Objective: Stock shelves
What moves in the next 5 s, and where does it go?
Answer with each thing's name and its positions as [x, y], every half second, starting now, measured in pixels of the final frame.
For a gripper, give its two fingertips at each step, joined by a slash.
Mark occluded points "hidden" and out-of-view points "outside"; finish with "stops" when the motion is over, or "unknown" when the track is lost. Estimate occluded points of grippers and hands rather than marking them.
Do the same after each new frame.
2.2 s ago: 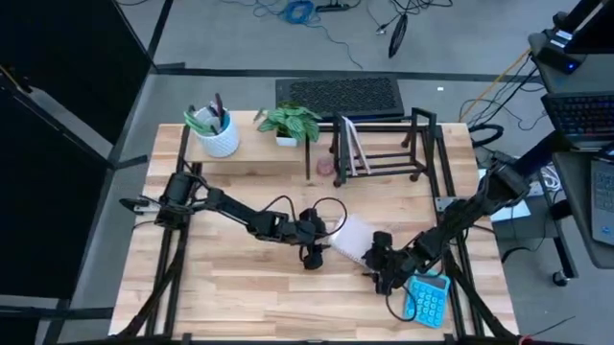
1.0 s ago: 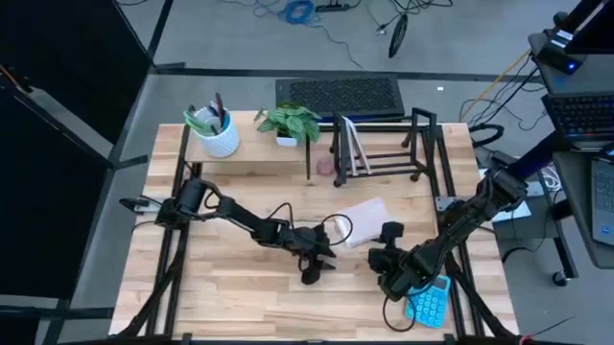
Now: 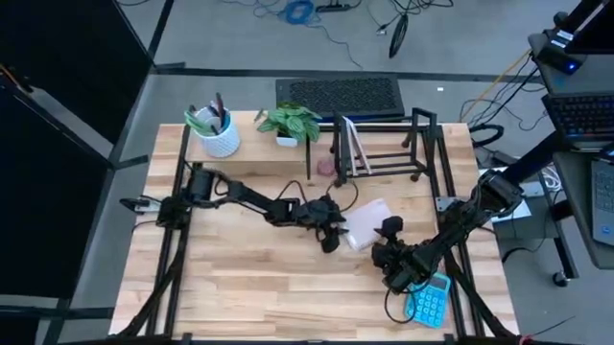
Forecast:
pink spiral notebook: [367, 224] [364, 226] [363, 227] [364, 230] [367, 231] [371, 213] [374, 181] [375, 147] [374, 135] [370, 138] [366, 141]
left gripper: [348, 231]/[346, 219] [347, 238]/[346, 227] [345, 231]/[346, 221] [345, 224]/[348, 217] [346, 227]/[348, 222] [336, 216]/[334, 204] [329, 213]/[326, 199] [324, 214]/[321, 199] stops
right gripper: [376, 246]/[374, 230] [373, 246]/[371, 231] [371, 246]/[369, 232] [370, 248]/[368, 233] [371, 248]/[370, 236] [382, 223]/[383, 217] [380, 191]/[381, 185] [374, 157]/[375, 151] [370, 146]/[370, 140] [365, 148]/[365, 143] [361, 151]/[361, 146]

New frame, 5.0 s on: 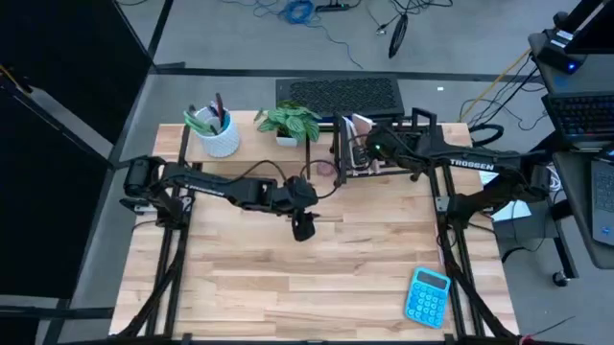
right gripper: [361, 151]/[361, 146] [359, 152]/[359, 145] [366, 155]/[370, 145] [372, 168]/[374, 156] [370, 177]/[375, 166] [387, 165]/[390, 151] [393, 158]/[394, 144] stops

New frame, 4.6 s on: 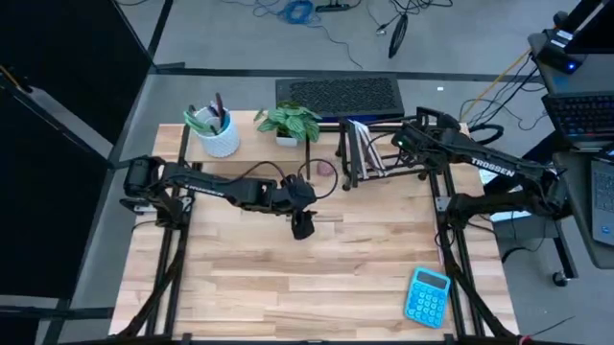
right gripper: [397, 156]/[398, 143] [392, 159]/[393, 146] [388, 165]/[390, 153] [383, 169]/[385, 157] [373, 171]/[375, 159] [362, 173]/[364, 161] [355, 172]/[357, 161] [355, 166]/[357, 156] [354, 162]/[356, 153] [354, 167]/[356, 157] [349, 165]/[351, 156]

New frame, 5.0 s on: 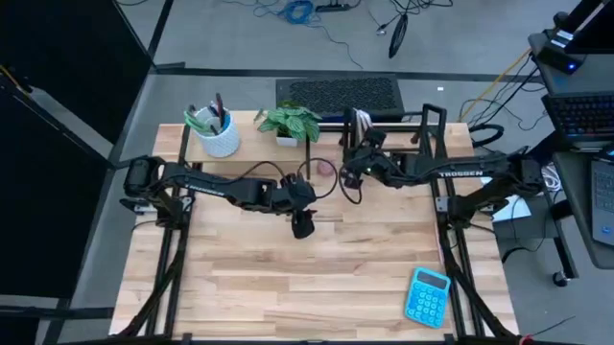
right gripper: [349, 165]/[351, 156] [351, 167]/[353, 157] [373, 205]/[372, 193] [394, 243]/[391, 228] [408, 272]/[403, 256] [409, 285]/[404, 269] [408, 292]/[403, 277] [406, 292]/[402, 278] [408, 293]/[403, 279] [421, 300]/[417, 286] [414, 299]/[411, 285]

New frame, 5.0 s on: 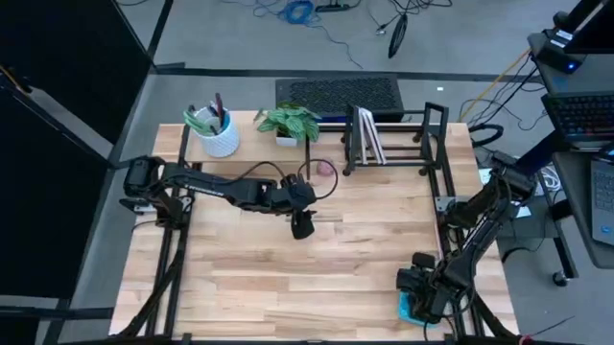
blue calculator: [421, 297] [398, 285] [398, 285] [395, 285] [378, 284] [345, 277] [313, 270] [308, 268] [306, 266] [298, 263] [293, 259]
left gripper: [318, 213]/[316, 199] [318, 213]/[316, 199] [318, 213]/[316, 199] [318, 213]/[316, 199] [317, 215]/[315, 201] [316, 225]/[315, 211] [307, 251]/[307, 238] [314, 275]/[316, 262] [306, 274]/[310, 260] [295, 271]/[300, 257] [290, 268]/[294, 254]
right gripper: [414, 299]/[411, 285] [387, 287]/[383, 272] [395, 289]/[390, 274] [414, 297]/[407, 281] [399, 293]/[396, 279] [364, 284]/[366, 268] [331, 265]/[334, 250] [342, 252]/[345, 237] [344, 253]/[348, 237] [344, 253]/[349, 238] [339, 260]/[342, 244]

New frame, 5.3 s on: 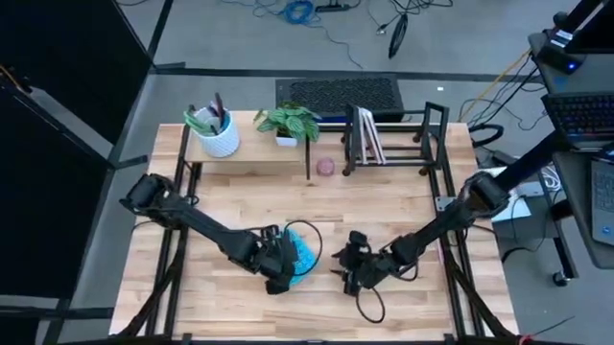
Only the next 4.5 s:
blue calculator: [290, 256] [282, 252] [273, 248] [270, 246] [269, 245] [266, 237] [264, 230] [264, 230] [265, 228] [266, 220]
left gripper: [288, 266]/[292, 252] [278, 268]/[276, 254] [273, 271]/[267, 259] [285, 290]/[279, 278] [288, 281]/[281, 269] [274, 262]/[264, 253] [263, 264]/[252, 255] [265, 273]/[254, 266] [267, 262]/[257, 256] [271, 251]/[260, 246]
right gripper: [331, 271]/[332, 256] [314, 263]/[315, 255] [301, 252]/[302, 249] [310, 258]/[311, 254] [322, 267]/[323, 263] stops

